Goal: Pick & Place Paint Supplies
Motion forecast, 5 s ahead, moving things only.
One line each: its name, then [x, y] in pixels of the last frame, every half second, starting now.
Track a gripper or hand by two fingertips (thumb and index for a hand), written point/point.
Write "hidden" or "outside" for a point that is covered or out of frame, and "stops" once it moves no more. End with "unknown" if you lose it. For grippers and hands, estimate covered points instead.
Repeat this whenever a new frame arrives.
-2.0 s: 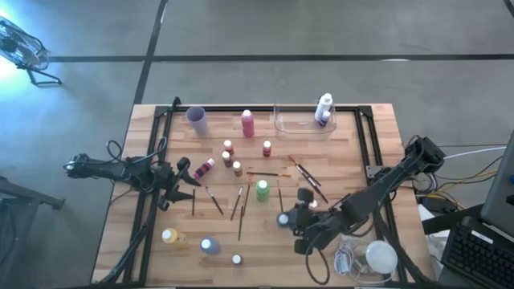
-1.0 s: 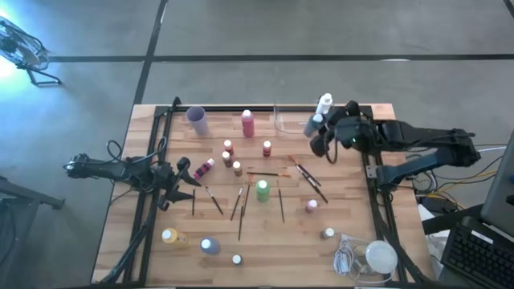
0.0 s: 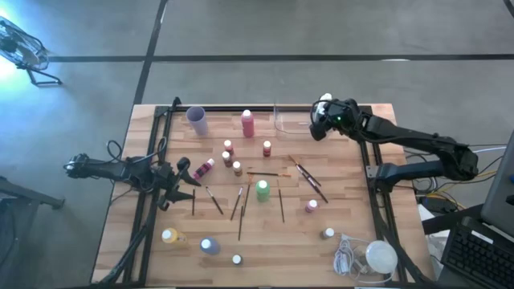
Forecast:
robot's right gripper: [319, 114]/[323, 111] [322, 117]/[327, 115] [323, 118]/[328, 116] [321, 119]/[330, 115] [326, 113]/[335, 109] [318, 104]/[325, 100] [294, 114]/[297, 110] [281, 139]/[282, 138] [286, 161]/[287, 157] [301, 200]/[302, 195] [314, 218]/[316, 212]

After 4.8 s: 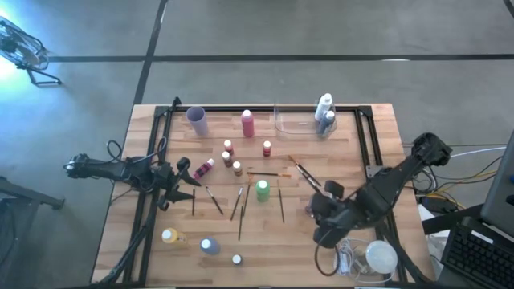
robot's right gripper: [312, 216]/[313, 213] [314, 214]/[318, 205] [310, 205]/[314, 194] [307, 199]/[311, 189] [303, 199]/[306, 189] [307, 205]/[311, 193] [309, 207]/[313, 195] [310, 209]/[313, 198] [311, 210]/[315, 198] [311, 207]/[314, 197] [314, 212]/[319, 198]

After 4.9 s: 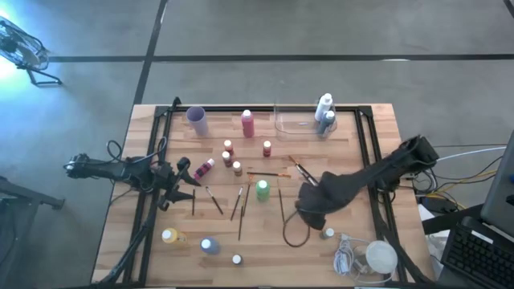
robot's right gripper: [315, 209]/[320, 196] [311, 213]/[316, 201] [310, 208]/[316, 197] [310, 206]/[315, 196] [303, 200]/[307, 190] [301, 199]/[305, 189] [304, 202]/[308, 189] [312, 207]/[316, 195] [313, 208]/[318, 195] [314, 206]/[317, 198] [313, 204]/[315, 199]

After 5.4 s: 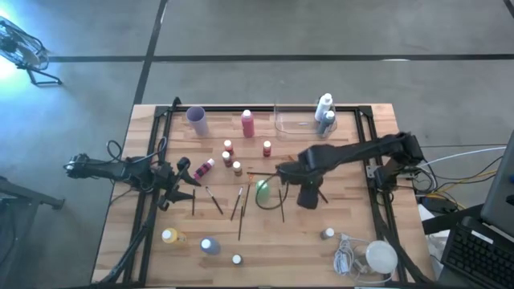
human hand: outside outside outside outside [336, 282]/[345, 271] [339, 274]/[349, 261] [338, 271]/[348, 257] [339, 270]/[348, 255] [340, 269]/[350, 253] [345, 268]/[355, 253] [362, 287]/[373, 282]
robot's right gripper: [309, 188]/[311, 183] [299, 139]/[301, 134] [307, 115]/[309, 111] [304, 110]/[306, 106] [306, 109]/[308, 105] [312, 112]/[314, 108] [312, 111]/[314, 107] [313, 110]/[315, 105] [313, 111]/[316, 104] [316, 106]/[319, 97] [319, 93]/[322, 86]

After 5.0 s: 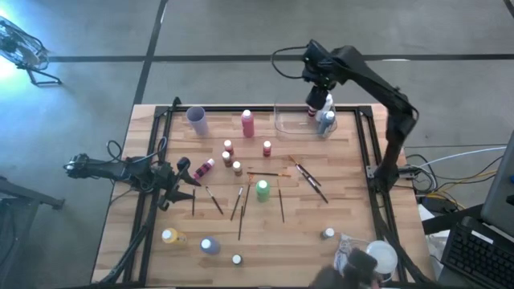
robot's right gripper: [319, 93]/[322, 86] [313, 115]/[316, 110] [301, 146]/[303, 142] [295, 151]/[300, 143] [289, 150]/[293, 143] [289, 154]/[293, 148] [288, 159]/[293, 152] [288, 159]/[292, 152] [288, 161]/[292, 154] [289, 161]/[289, 161] [290, 152]/[290, 152]

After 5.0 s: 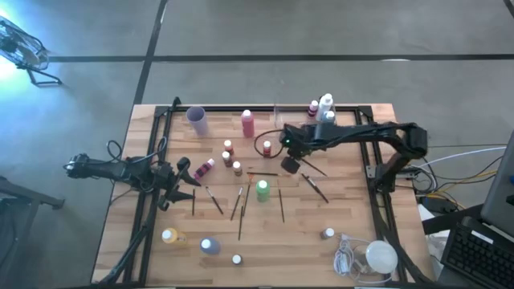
black-handled paintbrush: [309, 164] [298, 158] [286, 152] [276, 160] [265, 162] [249, 170] [240, 174] stops
robot's left gripper: [202, 187]/[196, 198] [202, 187]/[196, 198] [202, 187]/[196, 198] [202, 176]/[198, 188] [196, 161]/[194, 174] [210, 164]/[210, 177] [235, 163]/[236, 177] [241, 162]/[242, 176] [242, 164]/[242, 179] [243, 165]/[243, 179] [243, 170]/[243, 175]
robot's right gripper: [290, 152]/[290, 152] [286, 138]/[286, 138] [276, 141]/[276, 141] [271, 153]/[271, 153] [264, 155]/[264, 155] [244, 167]/[244, 166] [239, 171]/[239, 171] stops

